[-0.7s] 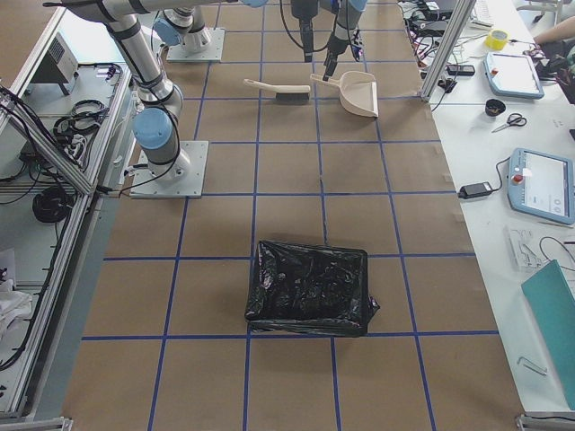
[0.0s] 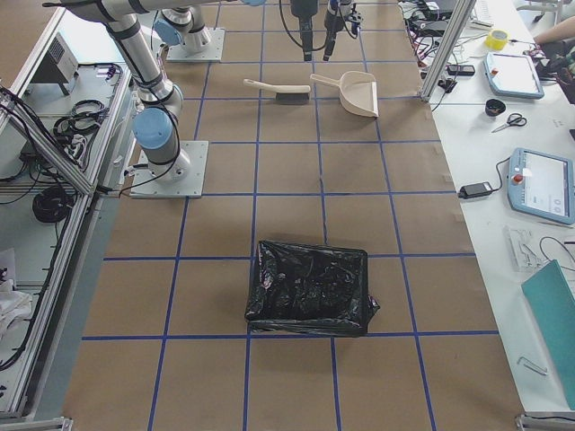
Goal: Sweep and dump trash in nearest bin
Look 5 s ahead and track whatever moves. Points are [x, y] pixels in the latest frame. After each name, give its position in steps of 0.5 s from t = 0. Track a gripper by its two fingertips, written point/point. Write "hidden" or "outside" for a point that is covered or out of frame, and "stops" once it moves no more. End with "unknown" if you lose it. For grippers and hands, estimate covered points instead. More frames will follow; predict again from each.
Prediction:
robot's left gripper: [327, 49]/[325, 64] [328, 26]/[327, 41] outside/[329, 12] outside outside outside outside outside outside outside outside

